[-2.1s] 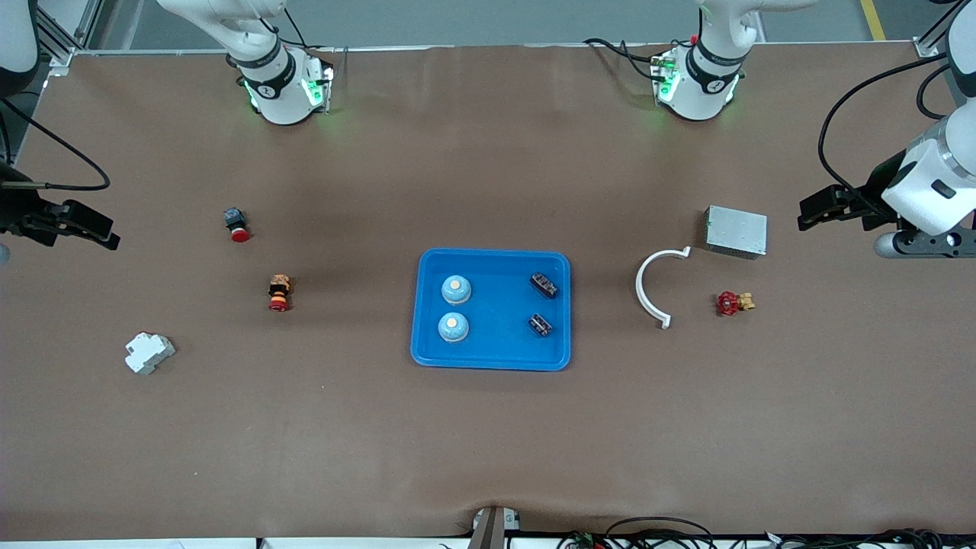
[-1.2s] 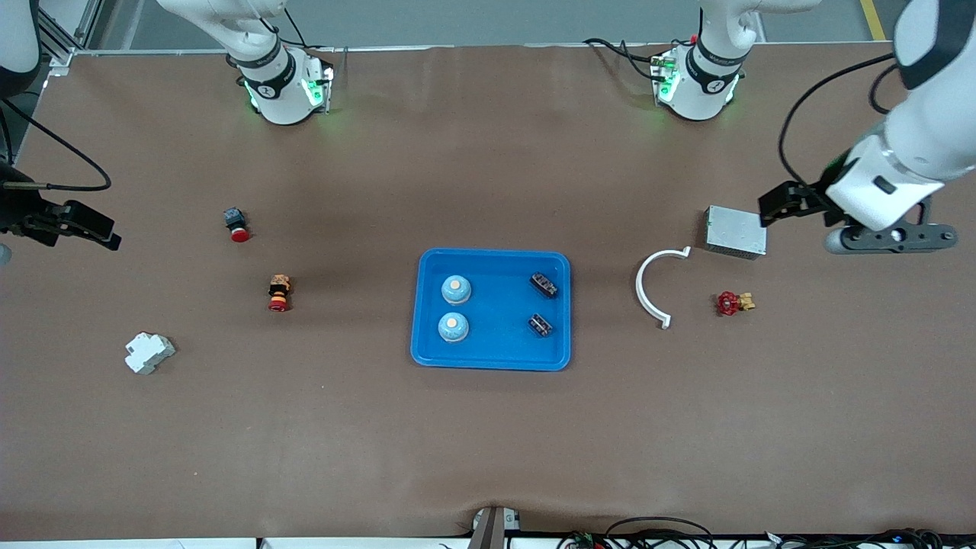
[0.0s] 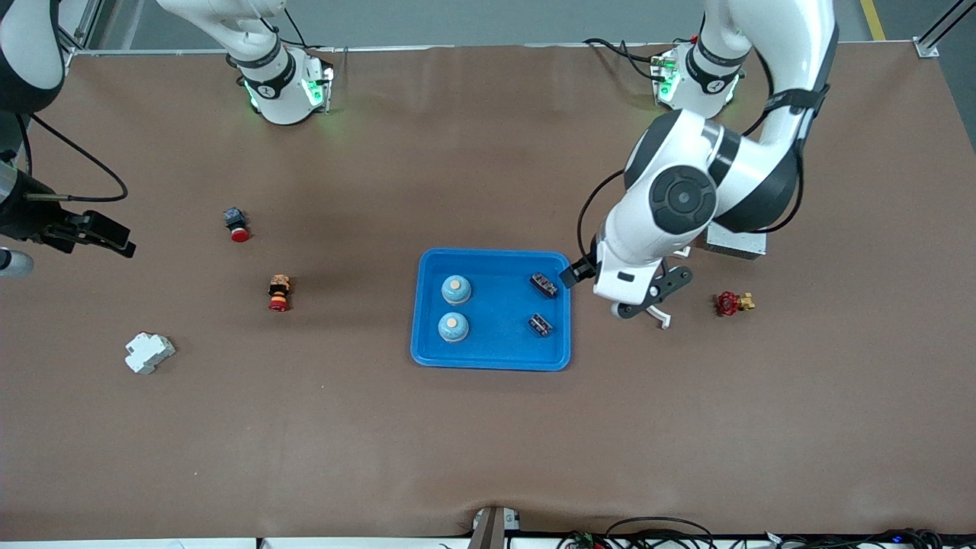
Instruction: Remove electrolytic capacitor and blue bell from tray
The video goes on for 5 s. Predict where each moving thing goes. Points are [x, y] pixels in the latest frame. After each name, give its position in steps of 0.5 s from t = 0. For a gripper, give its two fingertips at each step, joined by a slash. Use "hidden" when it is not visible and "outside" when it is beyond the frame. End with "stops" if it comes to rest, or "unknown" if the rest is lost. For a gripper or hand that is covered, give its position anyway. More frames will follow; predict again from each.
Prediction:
robot's left gripper: [572, 277]/[613, 253] [520, 292]/[554, 266] [522, 302]/[554, 276] [525, 303]/[556, 277] [522, 306]/[550, 278] [521, 307]/[549, 280] [523, 307]/[549, 280] [529, 301]/[538, 292] [527, 305]/[535, 296] [554, 295]/[565, 286] [641, 277]/[655, 270]
robot's right gripper: [76, 249]/[132, 253] [106, 252]/[158, 258] [210, 256]/[259, 266] [292, 263]/[338, 277] [345, 270]/[388, 284] [383, 265]/[424, 281] [411, 271]/[451, 287] [425, 270]/[463, 284] [432, 274]/[469, 289] stops

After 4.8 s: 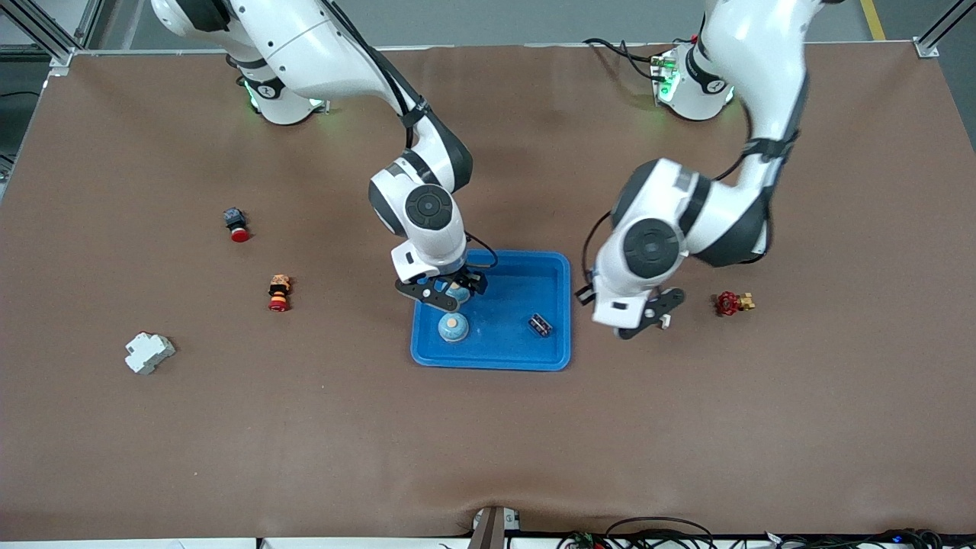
light blue bell: [456, 288] [456, 288] [456, 288] [456, 288] [456, 288] [454, 288] [411, 294] [319, 309] [239, 324] [200, 332] [197, 335]
black electrolytic capacitor: hidden [711, 264] [768, 290] [782, 310] [783, 313] [782, 313] [779, 310] [778, 308] [778, 308] [778, 308] hidden
robot's left gripper: [595, 288]/[607, 280] [703, 266]/[717, 261] [783, 287]/[797, 285] [773, 316]/[787, 314] [784, 319]/[798, 318] [781, 317]/[795, 316] [775, 312]/[788, 311] [770, 312]/[785, 311] [762, 312]/[798, 309] [747, 297]/[792, 289] [664, 293]/[706, 271]
robot's right gripper: [435, 277]/[472, 291] [436, 279]/[472, 292] [437, 279]/[473, 293] [438, 280]/[474, 293] [444, 284]/[468, 293] [440, 283]/[464, 293] [414, 286]/[440, 296] [295, 305]/[327, 308] [216, 326]/[248, 322] [176, 334]/[205, 328] [178, 338]/[205, 330]

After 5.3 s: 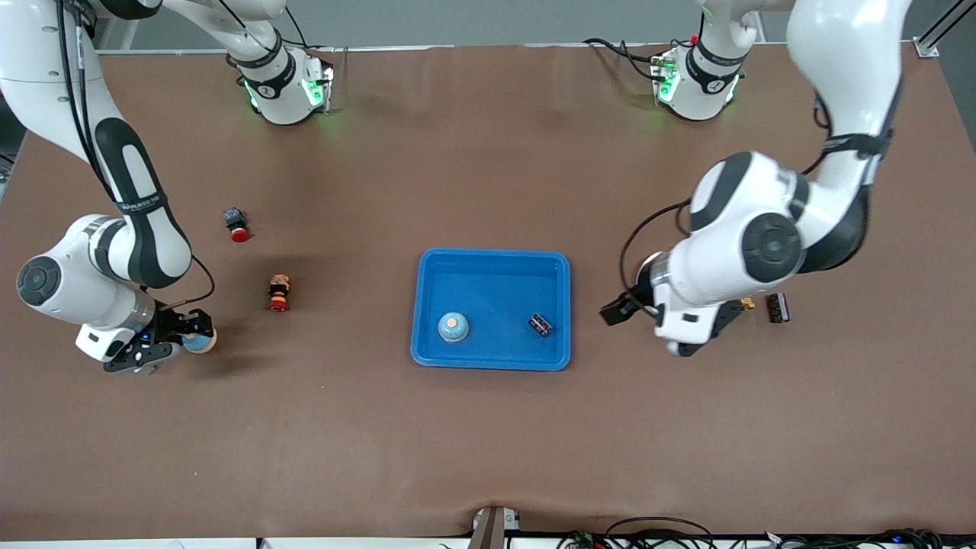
black electrolytic capacitor: [540, 325] [540, 325] [540, 325] [540, 325] [540, 325] [540, 325] [537, 325] [538, 325] [572, 319] [647, 308] [717, 303]
robot's left gripper: [607, 311]/[643, 283] [545, 335]/[571, 302] [538, 341]/[562, 308] [532, 340]/[555, 309] [523, 340]/[546, 310] [528, 342]/[550, 312] [531, 336]/[542, 322] [526, 335]/[534, 323] [560, 323]/[570, 311] [635, 304]/[650, 297] [731, 307]/[747, 303]
robot's right gripper: [183, 341]/[209, 333] [186, 347]/[212, 339] [186, 349]/[212, 342] [189, 350]/[214, 342] [174, 358]/[213, 346] [186, 354]/[228, 345] [237, 343]/[280, 340] [309, 334]/[353, 339] [360, 323]/[401, 333] [393, 315]/[432, 329] [415, 312]/[452, 328]

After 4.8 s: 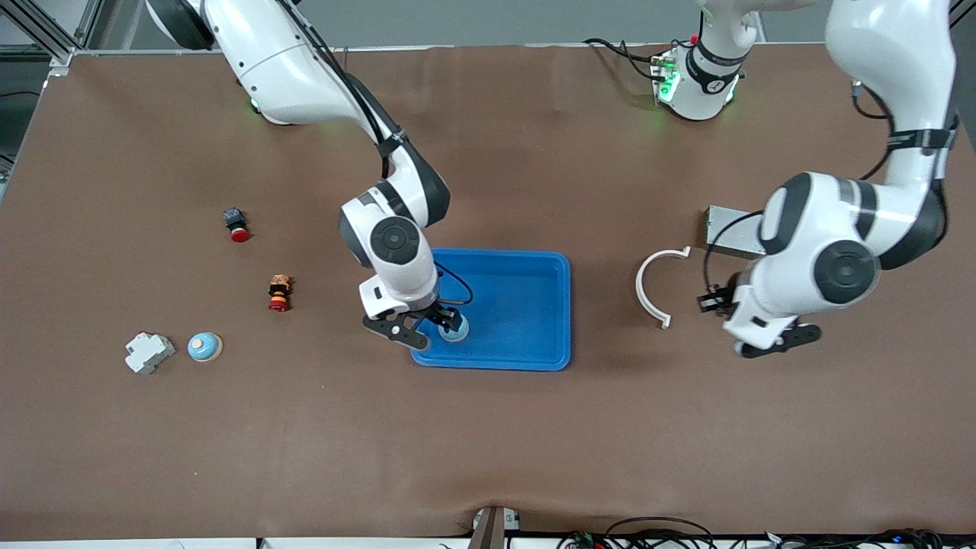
light blue bell: [453, 326] [453, 326] [453, 326] [453, 326] [453, 326] [453, 326] [451, 326] [438, 330] [406, 343] [345, 362] [259, 383]
black electrolytic capacitor: [714, 302] [726, 307] [709, 307] [692, 307] [691, 308] [691, 309] [697, 309] stops
robot's left gripper: [709, 302]/[725, 297] [724, 312]/[739, 310] [695, 308]/[710, 306] [695, 307]/[710, 306] [695, 309]/[710, 308] [692, 311]/[707, 309] [686, 314]/[722, 310] [716, 310]/[760, 303] [766, 286]/[813, 286] [815, 241]/[866, 242] [833, 197]/[889, 197]
robot's right gripper: [409, 313]/[447, 328] [421, 314]/[457, 331] [431, 312]/[466, 330] [433, 313]/[466, 330] [439, 317]/[462, 329] [438, 319]/[460, 331] [437, 320]/[460, 332] [417, 322]/[442, 334] [397, 329]/[422, 341] [332, 352]/[362, 359] [246, 377]/[278, 377]

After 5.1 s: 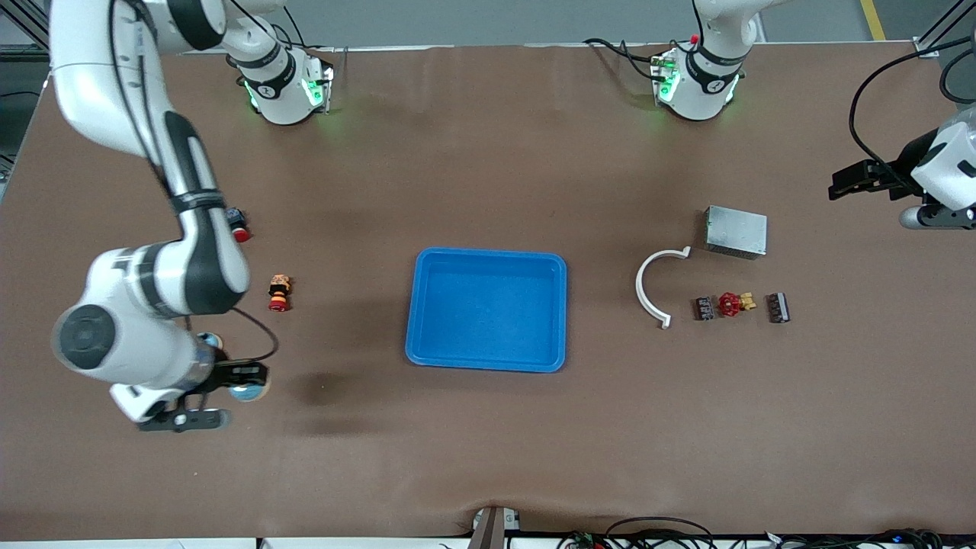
light blue bell: [249, 386] [210, 398] [197, 400] [189, 396] [188, 392] stops
robot's left gripper: [832, 196]/[888, 196] [810, 196]/[865, 195] [809, 215]/[868, 213] [813, 254]/[872, 253] [802, 231]/[863, 233] [801, 214]/[862, 216] stops
robot's right gripper: [233, 381]/[264, 380] [192, 397]/[222, 392] [178, 402]/[207, 394] [171, 399]/[199, 390] [169, 396]/[196, 386] [170, 393]/[197, 384] [172, 392]/[199, 383] [175, 392]/[201, 383] [174, 393]/[205, 383] [171, 395]/[209, 383] [166, 396]/[206, 385]

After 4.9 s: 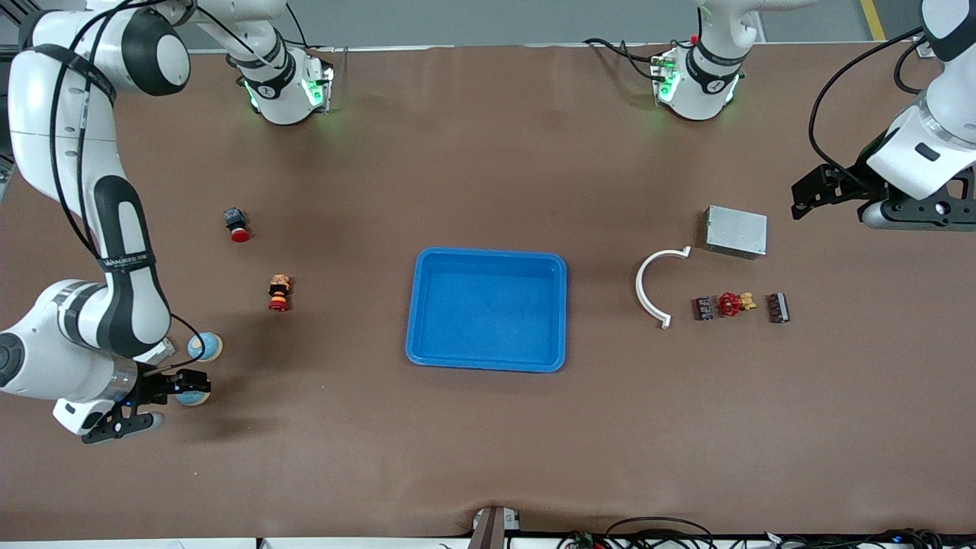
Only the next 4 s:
robot's right gripper: [167, 399]/[207, 388] [144, 382]/[186, 375] [77, 327]/[132, 321] [49, 280]/[107, 282] [34, 236]/[93, 241] [38, 216]/[97, 220] [37, 191]/[98, 190] [31, 186]/[94, 184] [31, 184]/[93, 182]

